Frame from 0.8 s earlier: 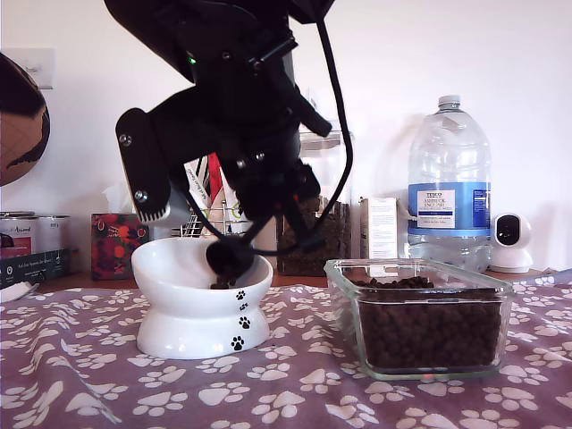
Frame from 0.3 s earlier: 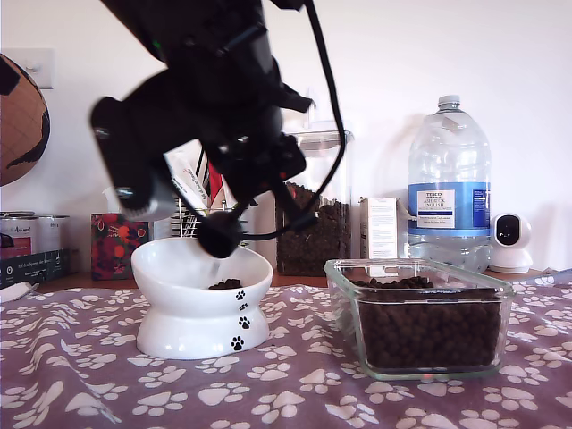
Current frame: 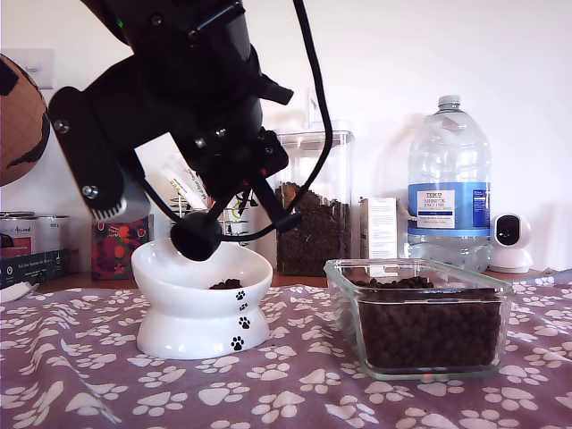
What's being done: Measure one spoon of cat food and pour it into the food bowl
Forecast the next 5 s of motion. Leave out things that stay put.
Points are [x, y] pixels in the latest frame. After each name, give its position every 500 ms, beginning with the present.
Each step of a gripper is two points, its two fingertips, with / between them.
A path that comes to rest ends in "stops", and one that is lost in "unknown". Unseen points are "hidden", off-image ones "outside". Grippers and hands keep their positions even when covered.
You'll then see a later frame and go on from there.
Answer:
black measuring spoon: [217, 214] [217, 214] [290, 169] [364, 124] [414, 147] [443, 233] [452, 263] [457, 281] stops
left gripper: [8, 95]/[18, 80] [4, 100]/[12, 88] [44, 81]/[51, 68] [85, 62]/[90, 49] [121, 75]/[126, 63] [139, 106]/[144, 93] [145, 102]/[150, 89] [133, 103]/[138, 92] [93, 113]/[97, 103] [91, 103]/[95, 92] [81, 131]/[86, 120]
right gripper: [215, 202]/[230, 196] [228, 204]/[242, 205] [288, 167]/[302, 170] [348, 131]/[362, 135] [399, 157]/[413, 163] [442, 237]/[460, 242] [438, 245]/[466, 252] [458, 203]/[483, 210] [512, 90]/[516, 97] [554, 85]/[556, 91] [563, 82]/[566, 91]

